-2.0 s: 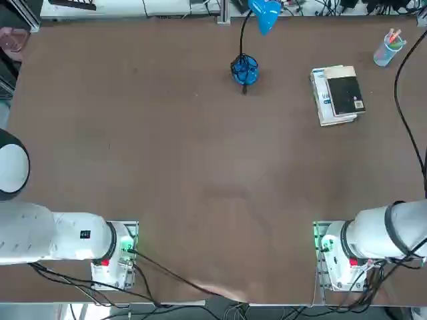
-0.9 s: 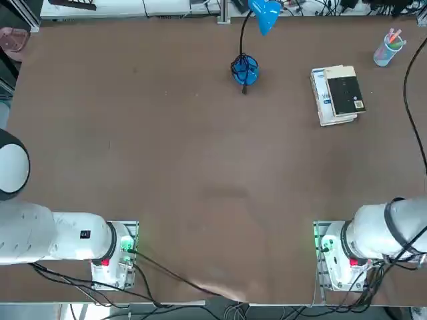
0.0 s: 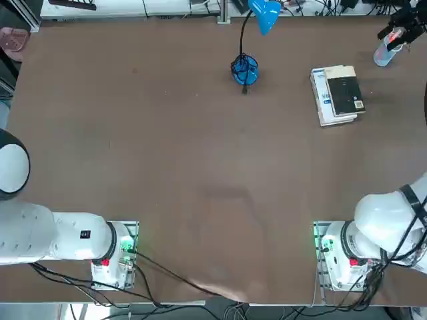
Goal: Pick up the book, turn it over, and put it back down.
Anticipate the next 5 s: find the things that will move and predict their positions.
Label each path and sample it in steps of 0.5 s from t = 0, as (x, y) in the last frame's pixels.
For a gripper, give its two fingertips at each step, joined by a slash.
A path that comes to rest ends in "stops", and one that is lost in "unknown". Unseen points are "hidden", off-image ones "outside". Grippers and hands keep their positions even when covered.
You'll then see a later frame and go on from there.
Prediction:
right gripper: (379, 37)/(388, 48) (380, 54)/(380, 68) (371, 68)/(366, 83) (369, 79)/(363, 93) (366, 81)/(361, 94) (361, 81)/(356, 94) (359, 78)/(356, 91) (360, 74)/(358, 87) (358, 73)/(357, 86) stops

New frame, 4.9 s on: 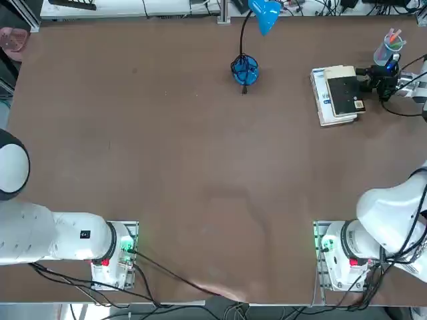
black and cream book: (344, 91) (344, 90) (344, 90) (345, 88) (358, 81) (375, 71) (392, 62) (378, 60) (360, 65) (349, 74) (347, 78)
right gripper: (356, 71)/(356, 85) (354, 72)/(355, 82) (352, 74)/(353, 78) (353, 72)/(354, 75) (363, 61)/(364, 64) (375, 48)/(377, 50) (388, 34)/(390, 37) (371, 40)/(373, 42) (352, 50)/(352, 53) (340, 62)/(339, 65) (337, 71)/(336, 72)

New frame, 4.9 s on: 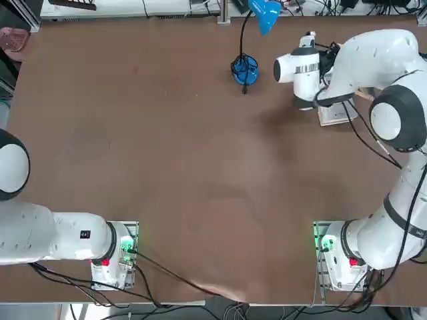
black and cream book: (349, 77) (343, 78) (341, 81) (340, 83) (339, 86) (338, 88) stops
right gripper: (339, 69)/(338, 72) (331, 75)/(330, 72) (329, 80)/(328, 77) (328, 83)/(327, 80) (327, 86)/(326, 83) (326, 89)/(325, 86) stops

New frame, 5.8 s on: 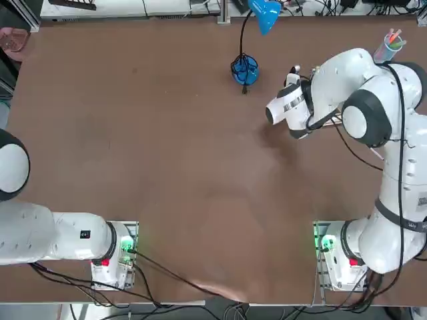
right gripper: (325, 89)/(324, 87) (325, 87)/(325, 84) (325, 86)/(324, 83) (325, 85)/(324, 82) (324, 85)/(324, 82) (323, 86)/(324, 83) (321, 87)/(323, 84) (321, 87)/(324, 83) (319, 86)/(327, 81) (316, 84)/(330, 79) (314, 77)/(333, 74)

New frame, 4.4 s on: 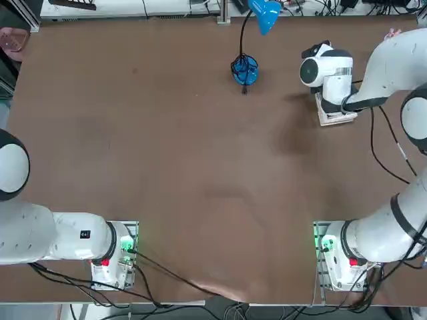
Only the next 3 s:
right gripper: (316, 85)/(330, 80) (314, 80)/(332, 77) (318, 66)/(338, 61) (327, 51)/(348, 43) (337, 43)/(359, 37) (347, 34)/(370, 31) (354, 28)/(378, 27)

